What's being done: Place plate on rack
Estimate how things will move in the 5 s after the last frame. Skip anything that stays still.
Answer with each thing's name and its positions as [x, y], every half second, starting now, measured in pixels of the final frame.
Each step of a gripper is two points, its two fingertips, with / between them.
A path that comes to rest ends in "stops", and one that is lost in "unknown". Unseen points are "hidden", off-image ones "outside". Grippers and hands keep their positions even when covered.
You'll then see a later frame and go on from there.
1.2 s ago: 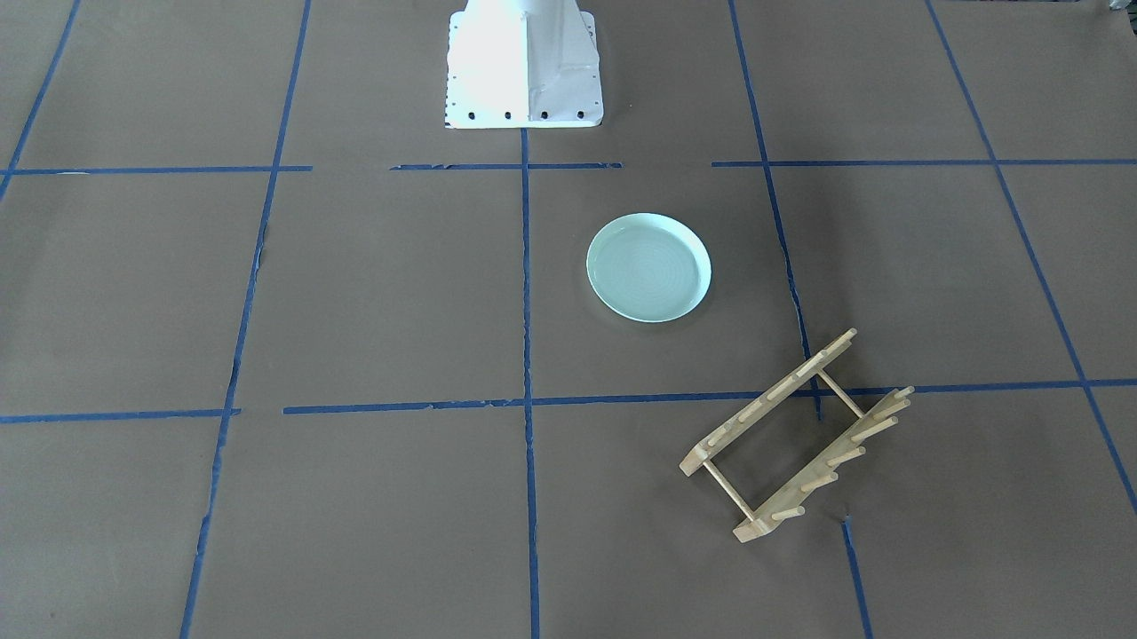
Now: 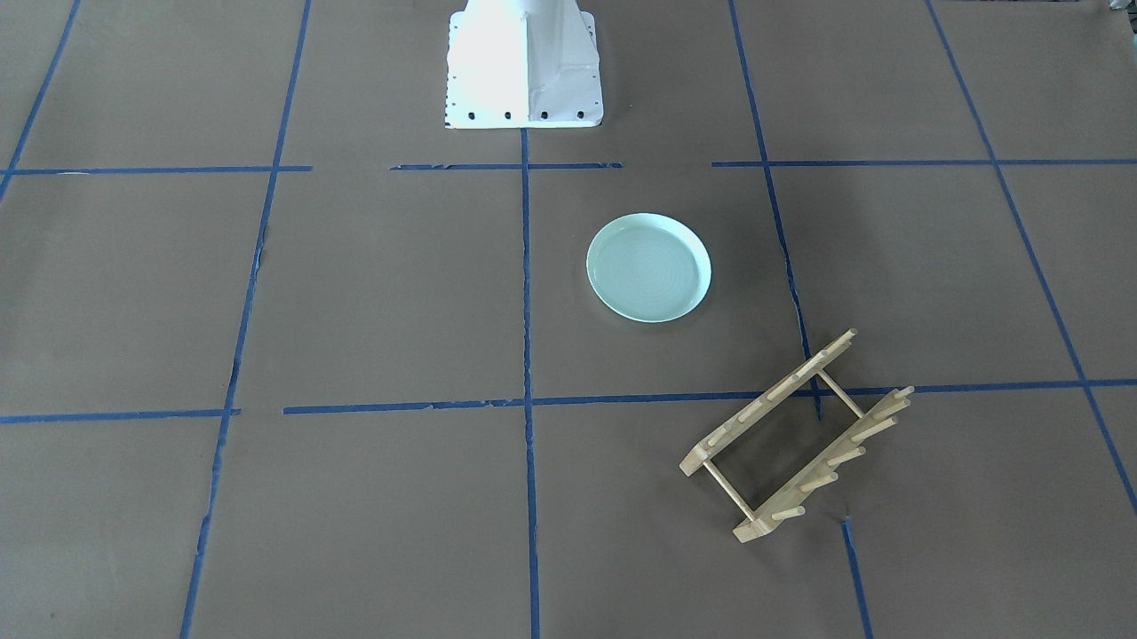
pale green plate: [648, 268] [648, 268] [648, 268] [648, 268] [649, 268] [652, 267] [652, 275] [650, 291] [647, 306] [771, 340] [814, 380]
robot's left gripper: outside [1024, 300]/[953, 299] [778, 297]/[712, 313] [655, 291]/[598, 314] [622, 291]/[597, 301] [614, 288]/[596, 295] [604, 288]/[596, 291] [593, 289]/[592, 289] [588, 284]/[587, 284] [729, 299]/[728, 299] [839, 352]/[839, 351]

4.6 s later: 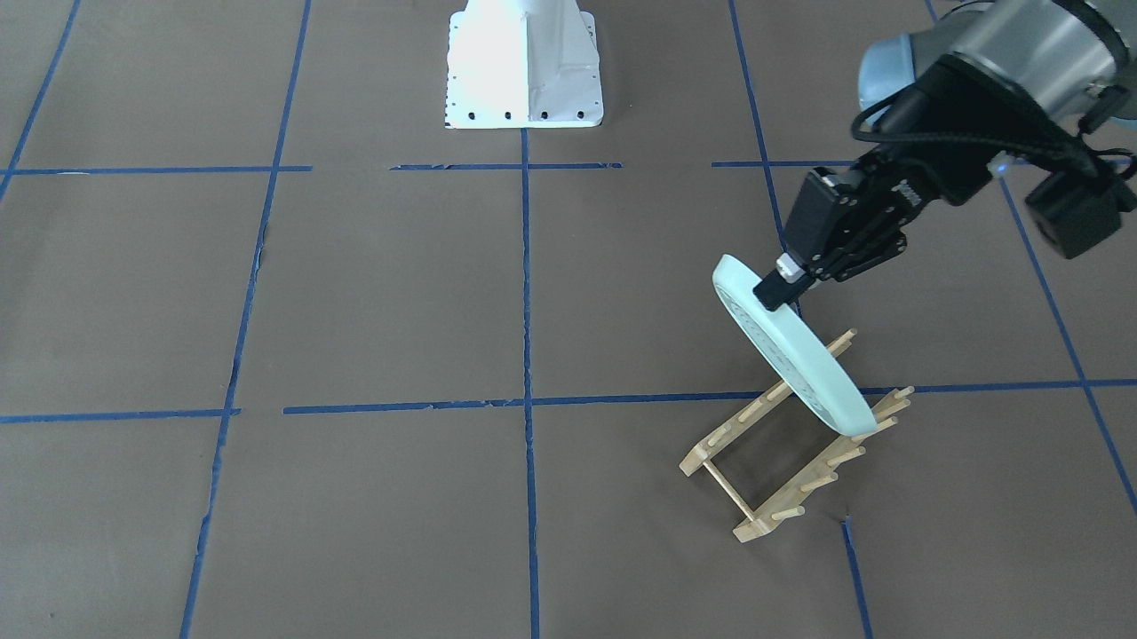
pale green plate: [794, 346] [818, 387] [841, 428] [836, 448] [811, 453] [796, 452] [787, 450] [783, 453] stops
robot's left gripper: [759, 305]/[758, 304] [851, 358]/[850, 358] [867, 393]/[866, 392] [822, 405]/[821, 404] [800, 418]/[800, 417] [783, 414]/[782, 414] [778, 411]/[776, 409] [796, 403]/[773, 382] [882, 353]/[852, 334] [1054, 348]/[1000, 334] outside

